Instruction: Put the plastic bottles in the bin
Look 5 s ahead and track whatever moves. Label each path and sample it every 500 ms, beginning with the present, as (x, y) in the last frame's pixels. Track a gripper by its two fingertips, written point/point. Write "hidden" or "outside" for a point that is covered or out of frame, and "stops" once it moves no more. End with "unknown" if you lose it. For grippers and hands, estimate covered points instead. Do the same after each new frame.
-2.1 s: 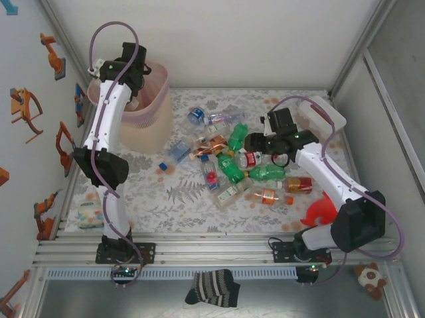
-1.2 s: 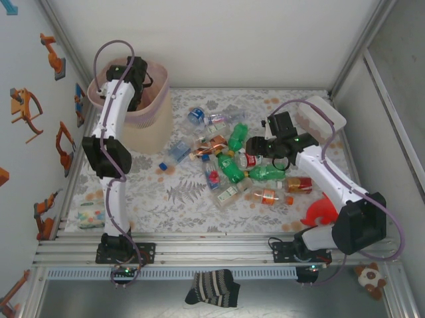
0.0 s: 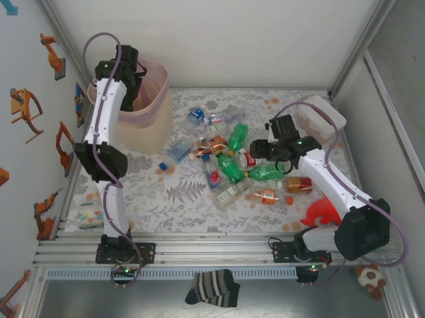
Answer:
clear bottle with blue cap and light blue label: (178, 152) (178, 152) (178, 152) (178, 152) (178, 152) (178, 152) (178, 152) (178, 152) (178, 151) (178, 149) (179, 132)
robot's left gripper: (127, 107)/(133, 89) (133, 97)/(149, 85) (146, 97)/(164, 95) (145, 91)/(163, 94) (175, 130)/(190, 141) (182, 144)/(193, 153) (181, 139)/(192, 148) (179, 139)/(189, 148) (181, 142)/(190, 150) (181, 142)/(190, 149) (182, 121)/(192, 128)
robot's right gripper: (254, 151)/(269, 152) (248, 156)/(263, 158) (239, 161)/(254, 160) (211, 163)/(225, 159) (216, 158)/(230, 155) (237, 149)/(252, 149) stops

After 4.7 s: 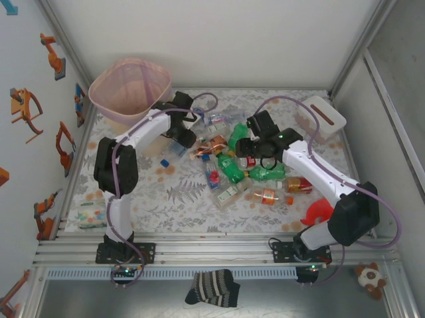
clear bottle with blue cap and light blue label: (178, 148) (180, 121) (171, 94) (147, 70) (142, 89) hidden hidden hidden hidden hidden hidden
robot's left gripper: (180, 137)/(189, 143) (182, 109)/(193, 115) (166, 72)/(179, 79) (137, 53)/(153, 58) (133, 73)/(145, 77) (141, 99)/(152, 102) (145, 112)/(155, 115) (142, 111)/(157, 114) (137, 93)/(154, 96) (133, 84)/(151, 87) (146, 92)/(162, 97)
robot's right gripper: (240, 150)/(255, 150) (240, 150)/(255, 150) (240, 150)/(255, 150) (240, 150)/(255, 150) (240, 150)/(255, 150) (239, 151)/(254, 151) (239, 151)/(254, 151) (239, 151)/(254, 151) (240, 146)/(256, 147) (253, 136)/(269, 140) (264, 127)/(275, 137)

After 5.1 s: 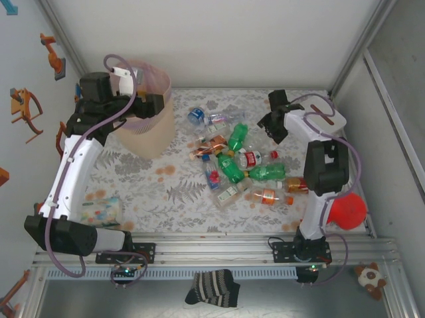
clear bottle with white cap: (256, 141) (256, 141) (261, 129) (262, 119) (244, 115) (225, 111) (208, 103) (183, 89) (139, 69) (138, 86) hidden
robot's left gripper: (148, 93)/(164, 99) (157, 96)/(172, 102) (163, 96)/(178, 102) (182, 99)/(197, 104) (206, 107)/(219, 112) (218, 111)/(227, 116) (222, 115)/(228, 119) (183, 91)/(193, 94) (130, 68)/(144, 68) (130, 96)/(143, 96) (140, 111)/(153, 111)
robot's right gripper: (263, 127)/(274, 138) (259, 131)/(268, 143) (266, 123)/(273, 133) (266, 98)/(276, 105) (231, 92)/(240, 95) (219, 93)/(228, 94) (215, 92)/(226, 94) (231, 89)/(251, 90) (236, 97)/(257, 97) (240, 101)/(262, 102) (240, 103)/(262, 104)

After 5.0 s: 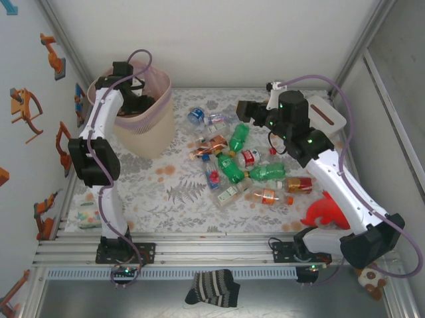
bottle with red and gold label: (296, 185) (296, 185) (296, 185) (296, 185) (296, 185) (296, 185) (297, 184) (305, 174) (292, 123) (258, 105) (232, 103)
robot's left gripper: (140, 111)/(153, 111) (136, 99)/(155, 99) (133, 91)/(152, 91) (136, 90)/(154, 89) (138, 91)/(155, 90) (140, 95)/(157, 94) (141, 94)/(157, 93) (142, 92)/(158, 92) (168, 90)/(180, 91) (210, 98)/(214, 106) (234, 112)/(230, 123)
robot's right gripper: (240, 103)/(262, 104) (243, 106)/(265, 107) (264, 115)/(285, 121) (297, 152)/(309, 168) (301, 172)/(307, 191) (298, 174)/(303, 193) (298, 178)/(302, 191) (308, 166)/(311, 178) (301, 114)/(308, 122) (250, 100)/(257, 98) (232, 100)/(237, 95)

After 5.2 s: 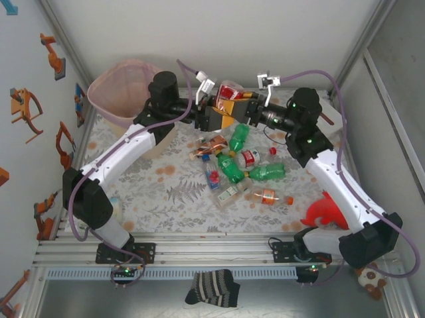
bottle with red and gold label: (226, 104) (224, 107) (181, 81) (133, 81) (136, 89) (137, 99) (130, 104) hidden hidden hidden hidden
robot's left gripper: (236, 114)/(232, 124) (234, 117)/(231, 124) (192, 86)/(194, 93) (134, 85)/(147, 85) (133, 97)/(145, 97) (134, 100)/(149, 100) (127, 84)/(145, 84) (146, 93)/(161, 94) (153, 92)/(167, 94) stops
robot's right gripper: (225, 102)/(229, 98) (224, 107)/(231, 101) (238, 109)/(253, 102) (239, 111)/(255, 105) (239, 113)/(255, 108) (246, 114)/(264, 110) (252, 119)/(272, 119) (258, 140)/(277, 145) (267, 178)/(278, 193) (269, 185)/(275, 204) (266, 185)/(271, 203)

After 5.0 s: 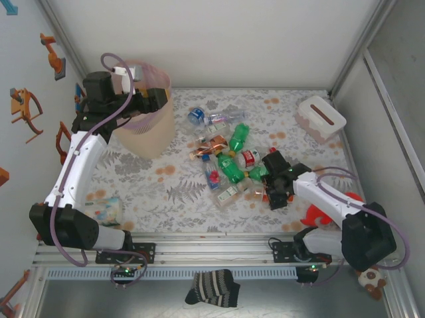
clear bottle with orange cap and label: (272, 195) (274, 195) (279, 192) (278, 168) (262, 128) (245, 109) (233, 111) (226, 111) (216, 105) (207, 98) (180, 78)
robot's left gripper: (154, 92)/(168, 94) (155, 93)/(169, 95) (156, 92)/(169, 95) (156, 91)/(170, 93) (179, 91)/(190, 98) (218, 108)/(220, 125) (236, 120)/(234, 140) (238, 125)/(234, 141) (238, 126)/(235, 141) (223, 115)/(222, 130) (158, 79)/(170, 86)
robot's right gripper: (266, 185)/(271, 203) (270, 190)/(274, 205) (275, 191)/(279, 204) (284, 153)/(294, 163) (254, 118)/(265, 118) (237, 108)/(244, 101) (224, 113)/(228, 102) (219, 116)/(222, 105) (220, 116)/(223, 106) (232, 119)/(242, 102) (236, 121)/(248, 105)

